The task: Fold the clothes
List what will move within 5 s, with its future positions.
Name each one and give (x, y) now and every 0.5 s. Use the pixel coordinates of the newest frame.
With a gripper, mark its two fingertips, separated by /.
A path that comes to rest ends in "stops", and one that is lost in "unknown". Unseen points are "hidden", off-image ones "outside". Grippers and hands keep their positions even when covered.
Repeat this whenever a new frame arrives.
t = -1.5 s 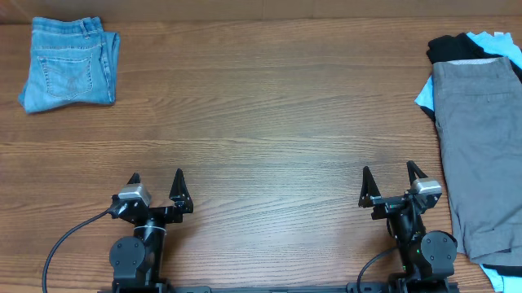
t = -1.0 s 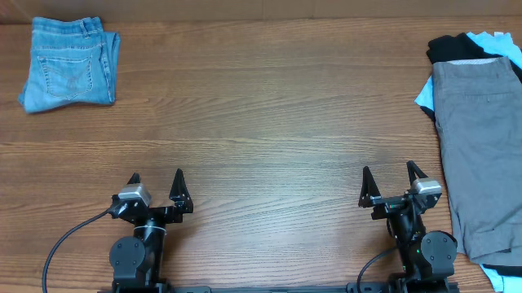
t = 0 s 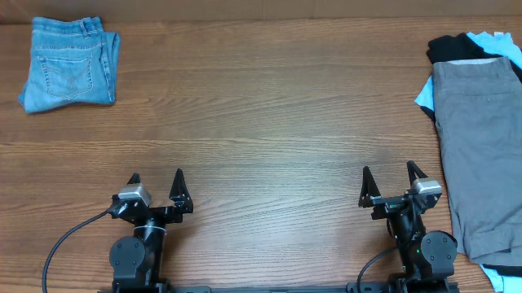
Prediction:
robot's right gripper: (366, 167)/(408, 163) (366, 167)/(408, 162) (366, 167)/(408, 163) (367, 167)/(408, 163) (366, 167)/(408, 163) (367, 167)/(408, 162) (351, 177)/(372, 168) (356, 174)/(370, 167) (378, 157)/(412, 145) (410, 66)/(457, 78) (416, 53)/(462, 60)

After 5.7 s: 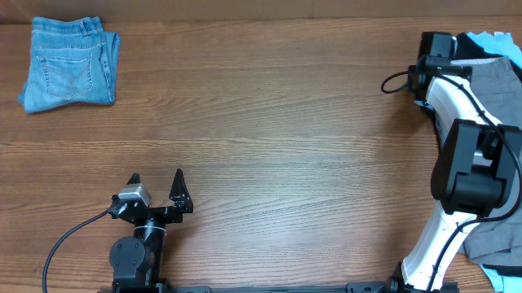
gray shorts: (488, 160) (488, 160) (488, 160) (488, 160) (488, 160) (488, 160) (488, 160) (488, 160) (480, 156) (440, 140) (400, 124)
robot's right gripper: (427, 80)/(465, 82) (426, 82)/(465, 85) (426, 85)/(458, 87) (434, 85)/(468, 89) (430, 84)/(460, 87) (428, 86)/(458, 89) (432, 78)/(461, 81) (434, 84)/(461, 88) (454, 82)/(455, 82) (463, 72)/(464, 72) (352, 41)/(352, 41)

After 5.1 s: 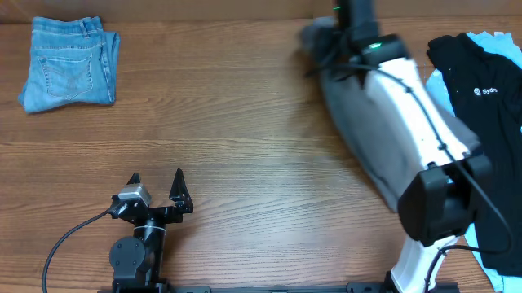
gray shorts: (392, 121) (346, 133) (299, 144) (272, 151) stops
robot's left gripper: (139, 175)/(179, 170) (139, 175)/(179, 170) (139, 175)/(179, 170) (140, 175)/(179, 170) (159, 157)/(202, 174) (177, 124)/(214, 122) (158, 154)/(191, 143) (152, 148)/(186, 139) (158, 147)/(188, 139) stops
robot's right gripper: (315, 48)/(315, 48) (192, 102)/(223, 100) (299, 72)/(342, 84) (324, 106)/(367, 120) (347, 110)/(393, 129) (354, 113)/(402, 132) (343, 124)/(388, 141) (335, 131)/(377, 149) (337, 124)/(378, 142) (352, 124)/(379, 135) (358, 136)/(376, 143)

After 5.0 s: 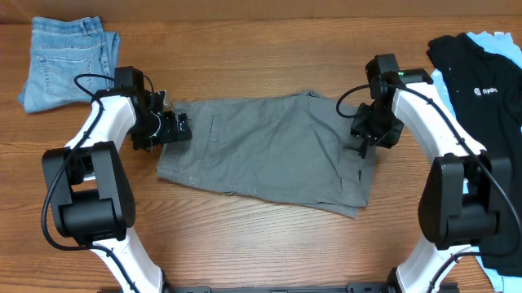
robot's left gripper: (159, 144)/(191, 137) (159, 144)/(191, 137) (168, 142)/(182, 139) (176, 142)/(178, 142) (151, 133)/(185, 125) (152, 137)/(186, 128) (152, 136)/(186, 128) (152, 136)/(186, 127) (149, 127)/(185, 118) (156, 124)/(191, 117) (159, 130)/(189, 123)
robot's right gripper: (358, 136)/(376, 143) (353, 146)/(363, 150) (359, 144)/(359, 144) (376, 149)/(384, 151) (359, 142)/(385, 151) (352, 168)/(370, 174) (359, 178)/(359, 178) (369, 180)/(381, 185) (355, 153)/(395, 168) (338, 148)/(375, 160) (338, 151)/(376, 161)

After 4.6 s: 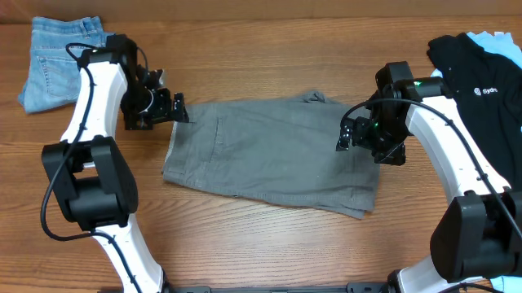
gray shorts: (277, 152) (277, 152) (277, 152) (270, 152) (214, 150) (219, 143) (256, 149) (260, 149) stops
robot's left gripper: (153, 128)/(187, 120) (164, 135)/(193, 128) (174, 139)/(201, 131) (186, 144)/(187, 143) (125, 131)/(125, 131) (160, 105)/(161, 104) (246, 113)/(248, 113) (254, 113)/(279, 116) (250, 111)/(259, 112) (249, 142)/(249, 142) (231, 168)/(231, 168)
robot's right gripper: (338, 149)/(375, 160) (339, 154)/(376, 164) (338, 157)/(376, 167) (336, 154)/(374, 165) (298, 153)/(329, 160) (276, 169)/(306, 176) (277, 167)/(308, 175) (312, 153)/(339, 170) (333, 116)/(352, 127) (306, 160)/(311, 163) (306, 184)/(306, 184)

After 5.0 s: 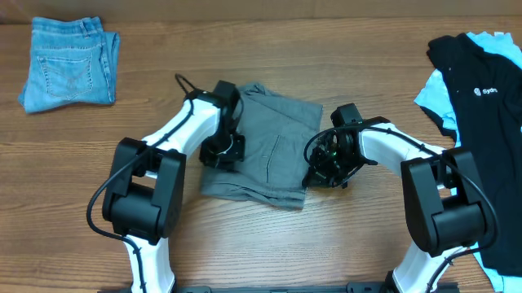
gray shorts: (263, 148) (258, 150) (256, 153) (255, 157) (255, 157) (255, 157) (255, 157) (255, 157) (246, 151) (237, 144) (226, 137)
robot's left gripper: (231, 168)/(231, 168) (219, 153)/(219, 153) (226, 183)/(226, 183) (224, 203)/(224, 203) (232, 135)/(233, 135) (230, 137)/(231, 137) (189, 130)/(206, 129) (181, 142)/(217, 141) (206, 150)/(226, 149) (227, 151)/(227, 151) (176, 113)/(176, 113)
robot's right gripper: (306, 184)/(306, 184) (307, 153)/(311, 155) (278, 189)/(288, 191) (311, 200)/(316, 202) (288, 132)/(310, 139) (293, 143)/(303, 146) (317, 127)/(330, 131) (336, 89)/(383, 104) (367, 95)/(419, 114) (366, 96)/(418, 115) (362, 104)/(412, 122)

